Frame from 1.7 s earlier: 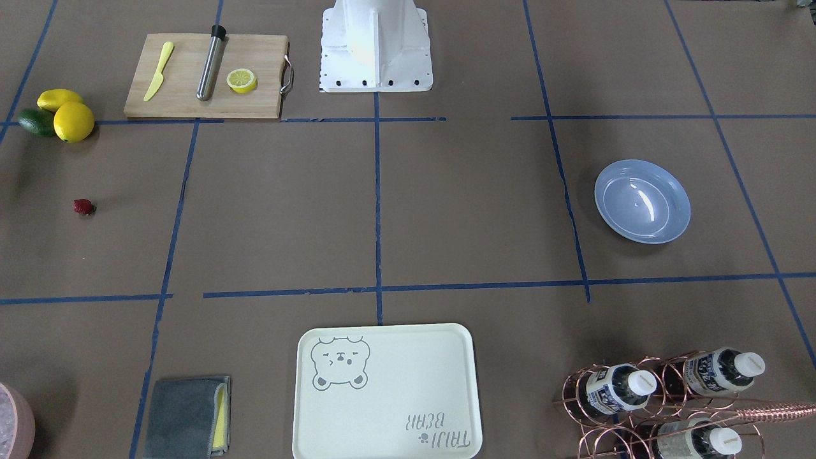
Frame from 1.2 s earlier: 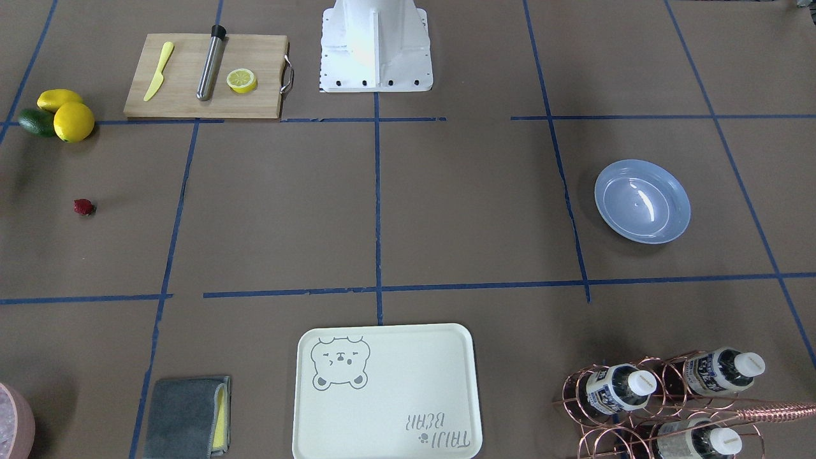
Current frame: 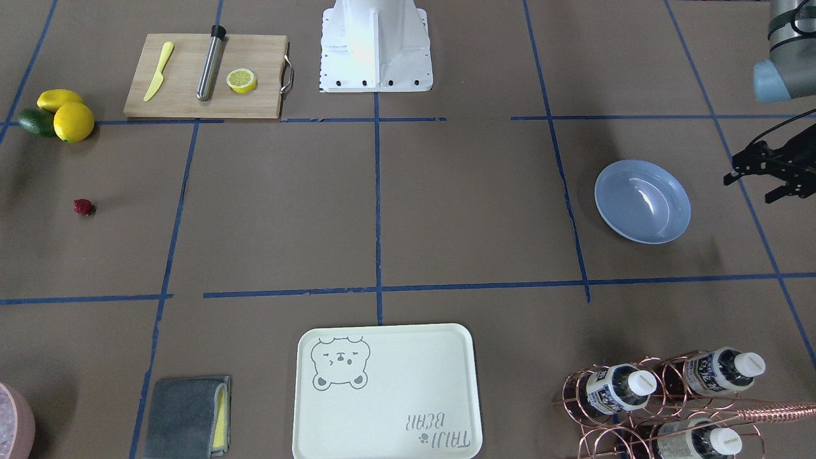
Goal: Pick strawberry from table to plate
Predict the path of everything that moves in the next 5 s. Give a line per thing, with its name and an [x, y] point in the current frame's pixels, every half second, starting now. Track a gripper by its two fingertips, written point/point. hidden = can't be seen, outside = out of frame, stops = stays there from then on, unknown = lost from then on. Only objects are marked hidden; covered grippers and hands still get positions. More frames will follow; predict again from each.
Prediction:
blue plate: [643, 201] [643, 201] [643, 201] [605, 201] [562, 201] [505, 200] [384, 197] [380, 198] [376, 199] stops
robot's left gripper: [764, 199]/[726, 182] [716, 214]/[680, 199] [699, 221]/[668, 208] [675, 215]/[673, 214] [625, 210]/[622, 209] [496, 199]/[494, 198] [424, 198]/[422, 198] [415, 198]/[413, 197] [419, 198]/[417, 198] [434, 200]/[419, 197] [458, 199]/[424, 192]
robot's right gripper: outside outside outside outside outside outside outside outside outside [9, 174]/outside [95, 201]/[48, 208]

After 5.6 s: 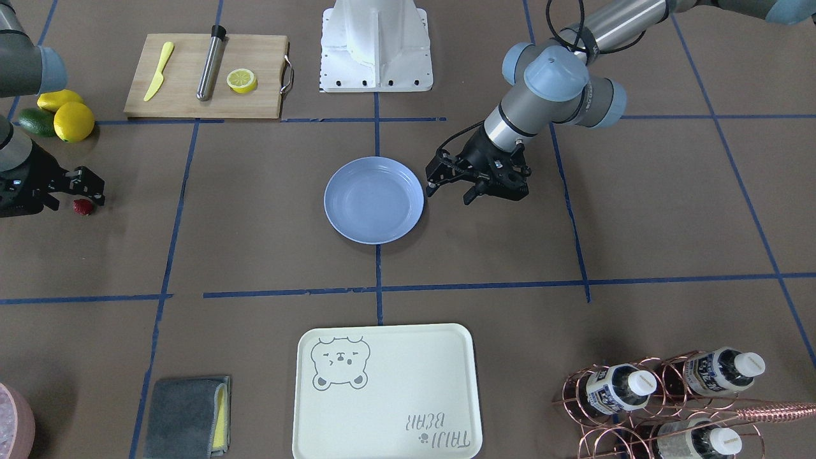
red strawberry: [84, 207] [84, 207] [88, 205] [111, 202] [180, 199] [251, 196] [321, 194] [371, 194] [373, 198] stops
robot's left gripper: [463, 201]/[429, 193] [465, 201]/[431, 194] [466, 202]/[431, 194] [472, 198]/[438, 190] [530, 202]/[495, 192] [618, 201]/[581, 189] [660, 197]/[620, 183] [662, 197]/[621, 182] [663, 198]/[622, 183] [666, 197]/[624, 183] [729, 197]/[683, 182]
robot's right gripper: [101, 202]/[58, 206] [100, 205]/[62, 209] [95, 208]/[76, 210] [121, 204]/[105, 206] [249, 194]/[235, 195] [365, 176]/[350, 175] [380, 191]/[366, 189] [381, 204]/[367, 202] [382, 204]/[365, 202] [389, 199]/[350, 193] [291, 177]/[247, 174]

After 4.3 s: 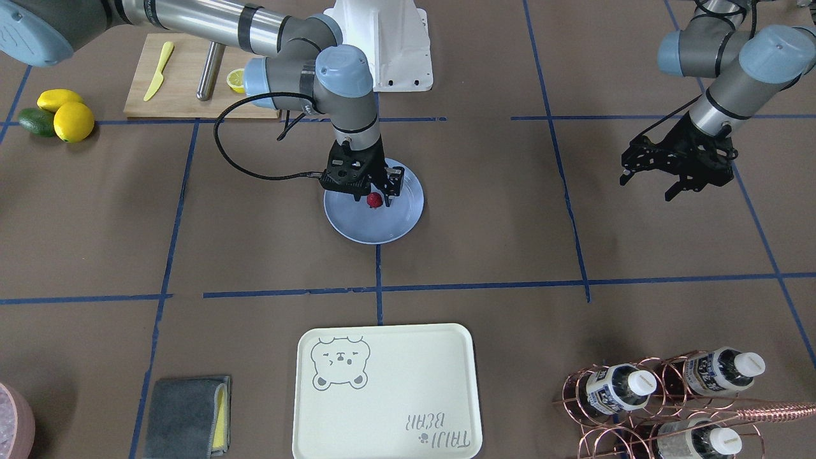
robot's left gripper: [663, 198]/[622, 183] [687, 197]/[644, 182] [801, 194]/[749, 178] outside outside outside outside outside outside stops
robot's right gripper: [388, 203]/[357, 198] [356, 188]/[314, 182] [183, 179]/[135, 179] outside outside stops

